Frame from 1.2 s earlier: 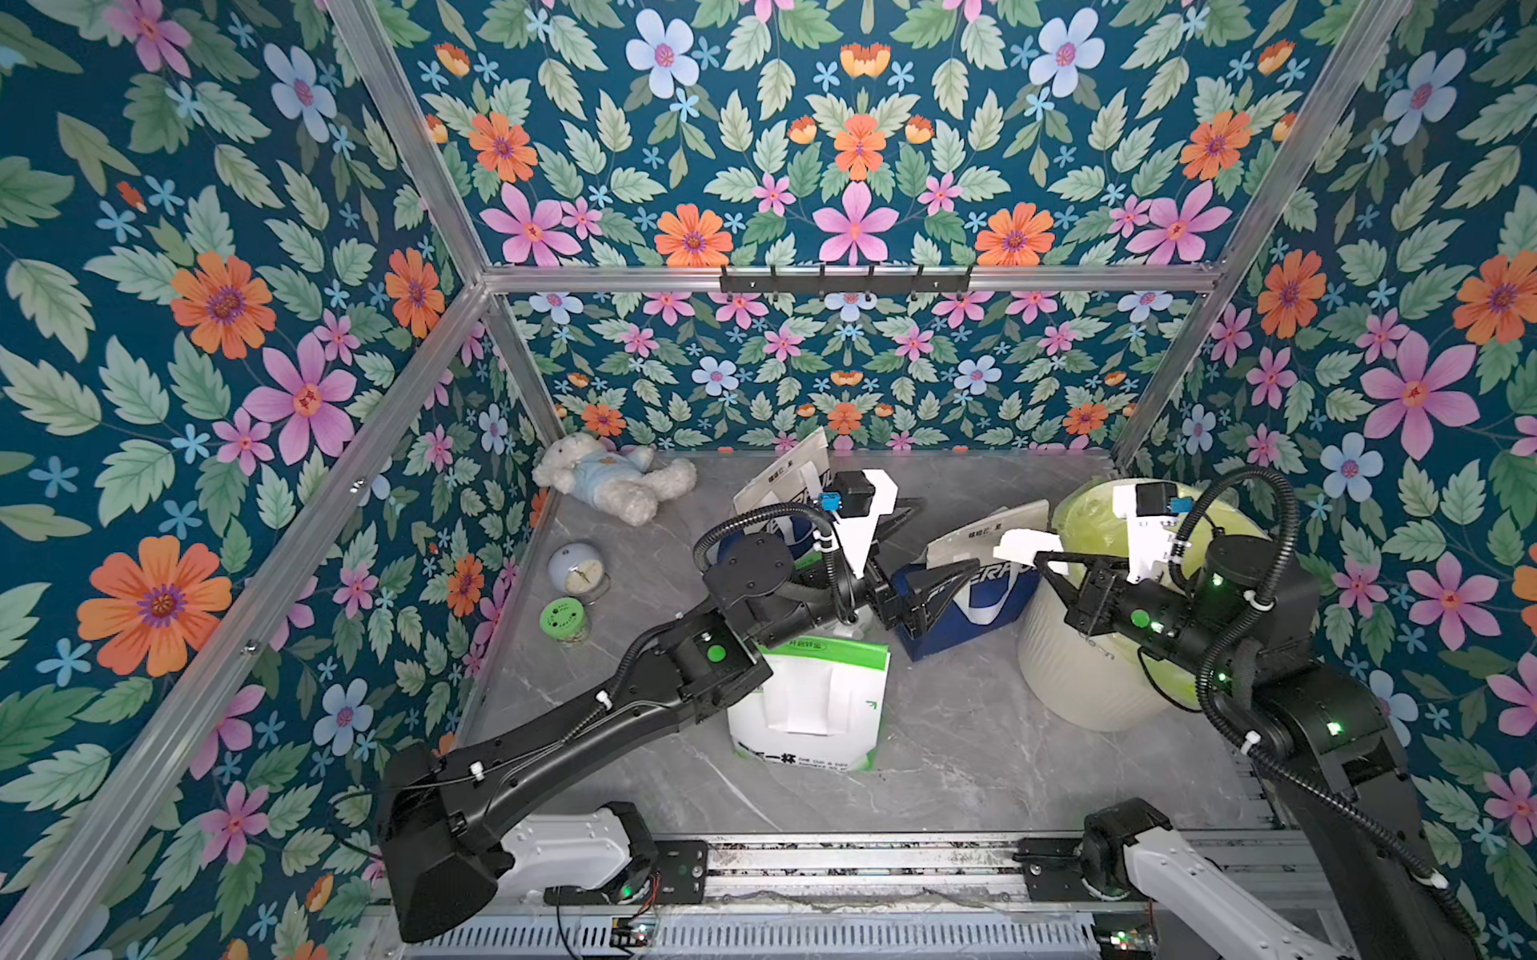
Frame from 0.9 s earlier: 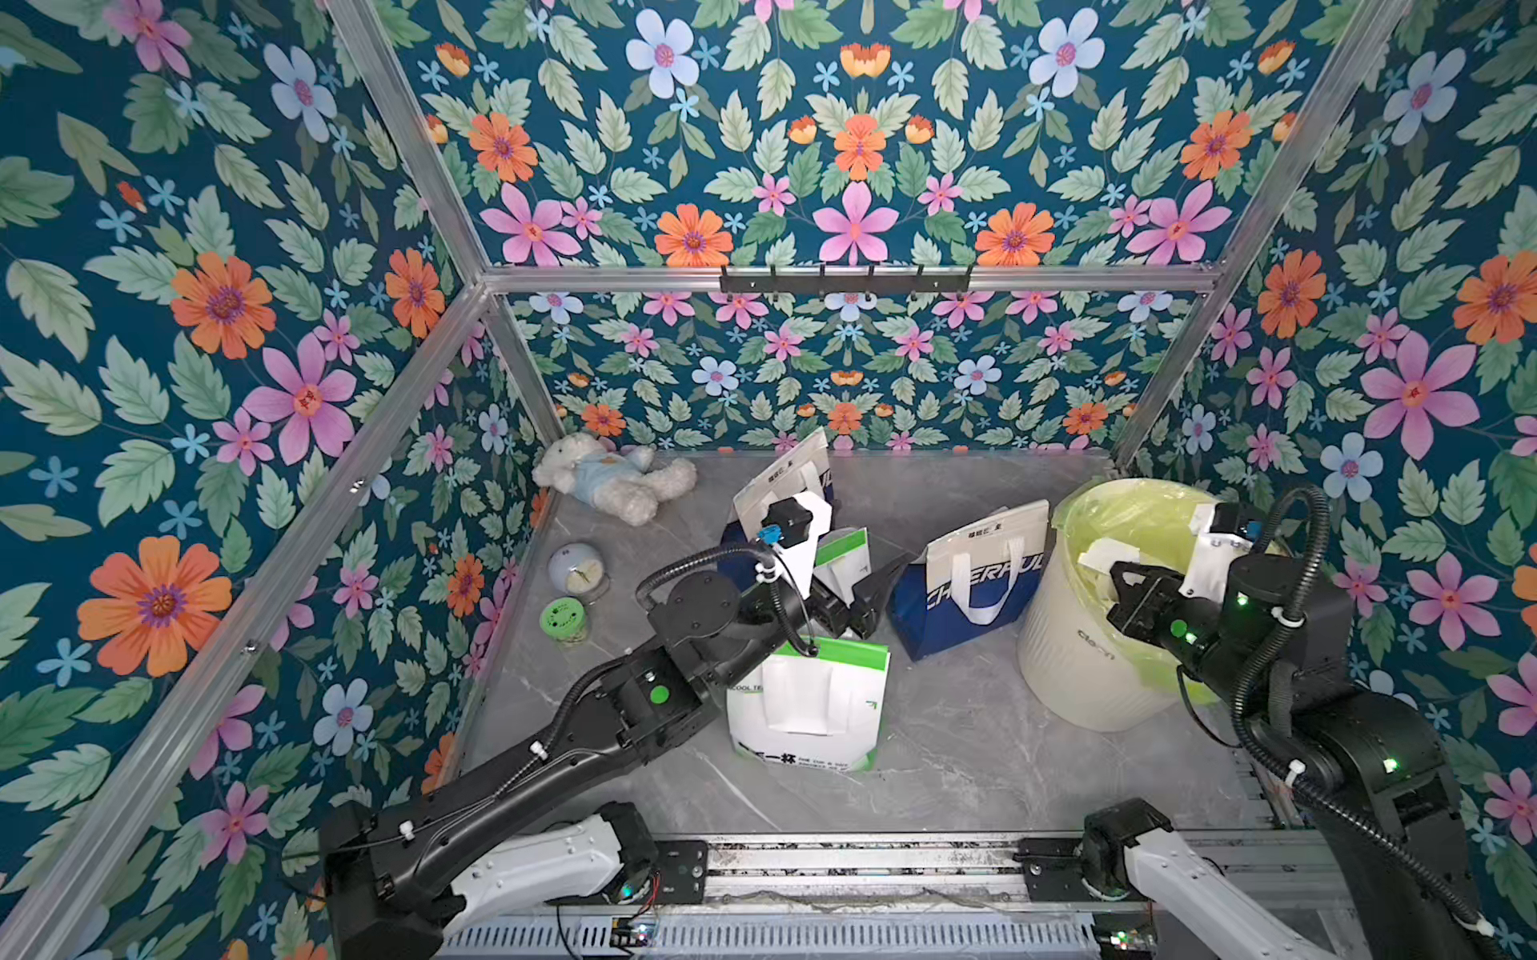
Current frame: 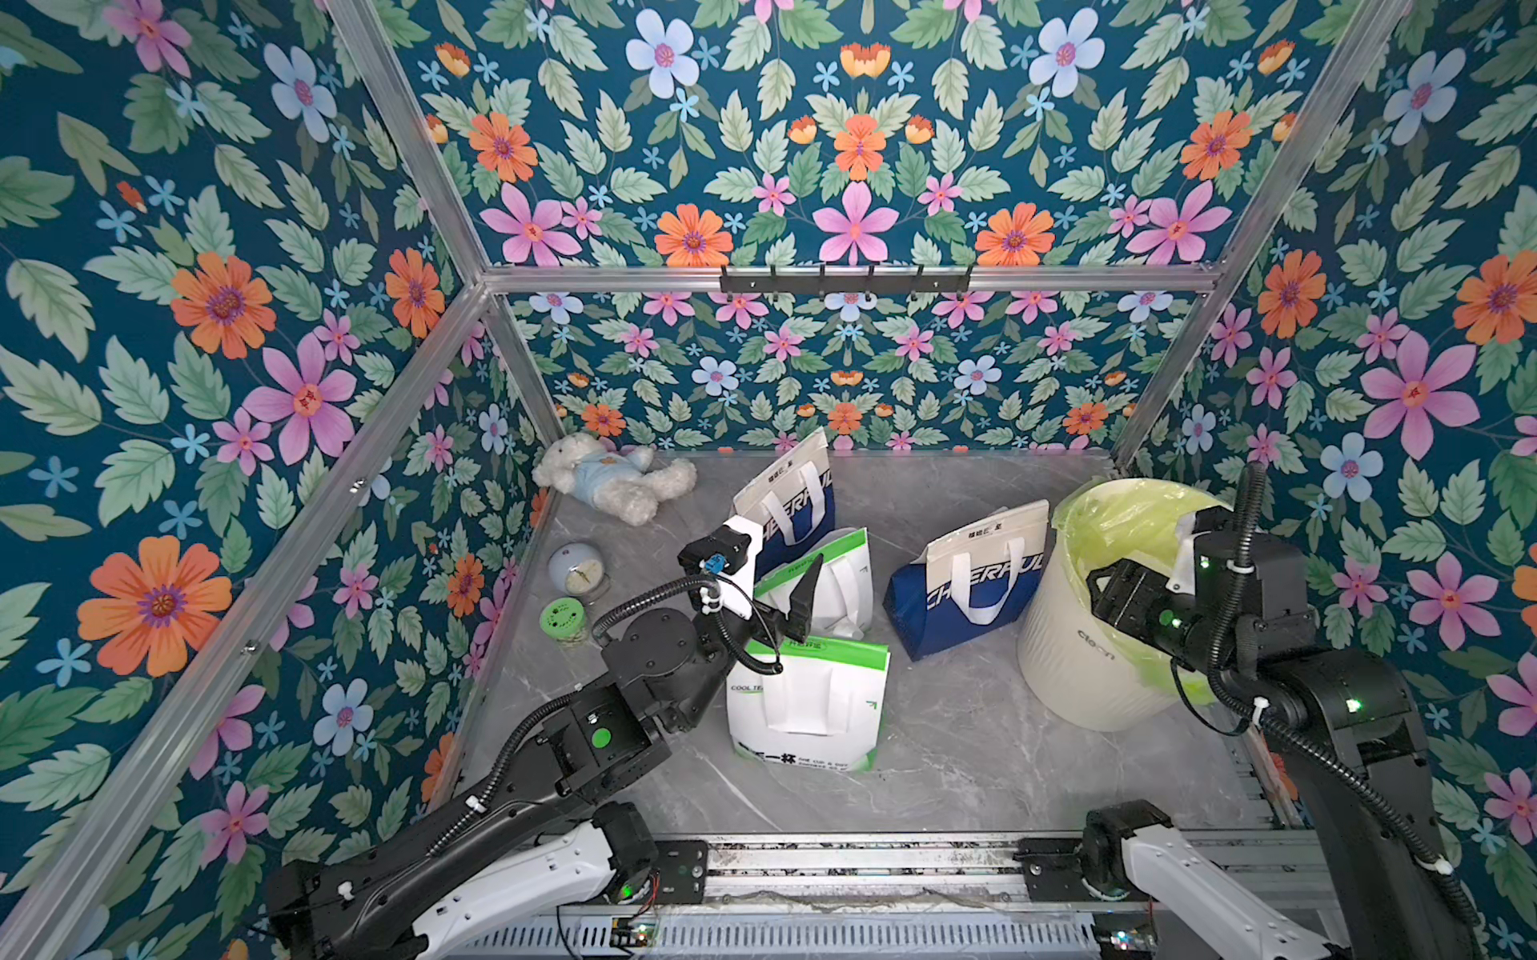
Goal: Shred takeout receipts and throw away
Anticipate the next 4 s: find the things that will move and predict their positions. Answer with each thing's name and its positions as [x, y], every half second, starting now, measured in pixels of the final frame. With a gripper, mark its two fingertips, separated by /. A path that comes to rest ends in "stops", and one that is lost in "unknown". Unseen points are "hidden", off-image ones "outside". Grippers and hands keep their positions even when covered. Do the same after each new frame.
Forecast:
white receipt piece: hidden hidden hidden hidden hidden [1155, 519] [1163, 516] [1177, 505] [1191, 494]
white trash bin with yellow-green liner: [1136, 602] [1143, 602] [1150, 600] [1158, 572] [1163, 550] [1166, 548] [1170, 540] [1177, 528] [1184, 516]
robot's left gripper: [747, 525]/[821, 558] [700, 532]/[778, 559] [646, 567]/[725, 584] [626, 554]/[700, 563] [569, 547]/[638, 530] [552, 594]/[613, 562] [569, 625]/[626, 596] [570, 634]/[626, 605] [589, 602]/[647, 586]
robot's right gripper: [1091, 578]/[1139, 601] [1035, 598]/[1061, 602] [1044, 660]/[1088, 672] [1044, 604]/[1092, 617] [1047, 563]/[1086, 580] [1026, 634]/[1068, 645] [1037, 631]/[1088, 641] [1031, 607]/[1081, 614] [1030, 585]/[1088, 594]

